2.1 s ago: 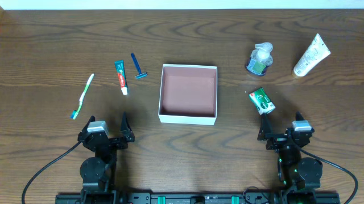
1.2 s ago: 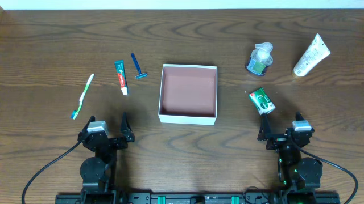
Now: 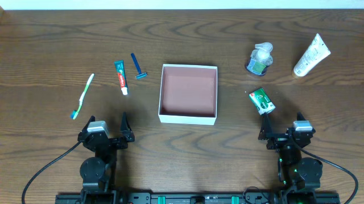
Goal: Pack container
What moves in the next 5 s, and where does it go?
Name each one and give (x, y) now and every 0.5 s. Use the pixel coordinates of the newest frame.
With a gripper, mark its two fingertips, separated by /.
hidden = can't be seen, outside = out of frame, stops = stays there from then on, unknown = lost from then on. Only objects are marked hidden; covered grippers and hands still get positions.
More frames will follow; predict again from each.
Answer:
robot's right gripper: (267, 113)/(297, 113) (267, 112)/(298, 112) (270, 110)/(300, 110) (265, 67)/(297, 65) (258, 53)/(286, 53) (306, 22)/(339, 29) (315, 35)/(347, 42) (307, 43)/(331, 46) (312, 44)/(326, 45) (319, 48)/(319, 48) (320, 48)/(320, 48)

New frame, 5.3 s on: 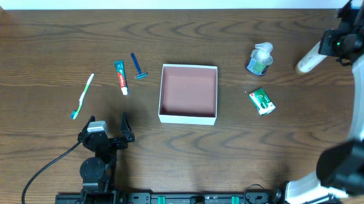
white lotion tube: (316, 54) (287, 50) (213, 54) (190, 61) (172, 67) (166, 71) hidden hidden hidden (164, 74) (164, 74)
robot's right gripper: (330, 41)/(330, 41) (303, 36)/(303, 36) (215, 35)/(215, 35) (171, 54)/(171, 54) (170, 52)/(170, 52) (164, 56)/(164, 56) (168, 52)/(168, 52) (156, 56)/(166, 53) (150, 62)/(160, 59) (159, 58)/(159, 58) (163, 57)/(163, 57)

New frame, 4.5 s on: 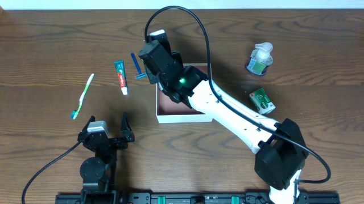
robot's right gripper: (159, 58)/(159, 58) (163, 57)/(163, 57) (165, 57)/(165, 57) (148, 53)/(178, 50) (195, 42)/(228, 42) (255, 32)/(287, 37) (256, 49)/(285, 43) (251, 53)/(274, 44) (255, 49)/(269, 43) (253, 50)/(266, 45) (254, 51)/(262, 48)

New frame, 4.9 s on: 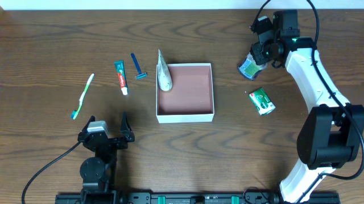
clear pump bottle: (255, 63) (257, 66) (215, 59) (199, 67) (188, 74) (186, 77) (185, 77) (183, 77) (186, 79) stops
robot's right gripper: (255, 51)/(262, 48) (256, 52)/(265, 50) (217, 41)/(228, 40) (202, 52)/(212, 54) (194, 62)/(203, 63) (191, 67)/(199, 68) (189, 65)/(198, 67) (188, 64)/(196, 66) (183, 63)/(196, 65) (179, 61)/(196, 64) (170, 47)/(190, 49)

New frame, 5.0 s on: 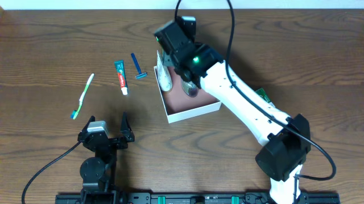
clear pump bottle: (188, 80) (188, 80) (188, 80) (187, 79) (184, 78) (182, 75) (180, 73) stops
robot's right gripper: (170, 47)/(190, 49) (204, 61)/(209, 62) (205, 77)/(205, 77) (200, 82)/(200, 82) (193, 79)/(193, 79) (191, 74)/(191, 74) (190, 73)/(190, 73) (187, 67)/(187, 67) (183, 67)/(194, 65) (183, 52)/(198, 49) (230, 62)/(251, 65)

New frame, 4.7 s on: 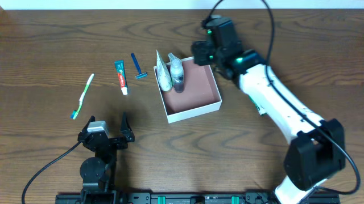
green soap packet: (262, 101) (262, 101) (262, 101) (262, 101) (260, 102) (259, 103) (251, 89) (237, 65) (202, 78) (183, 91) (176, 96)
robot's right gripper: (195, 48)/(212, 46) (243, 75)/(266, 78) (260, 85)/(284, 83) (252, 102)/(272, 98) (252, 108)/(269, 105) (251, 100)/(267, 97) (256, 100)/(263, 99) (240, 64)/(248, 62) (193, 76)/(202, 73) (176, 90)/(184, 87) (169, 94)/(178, 92)

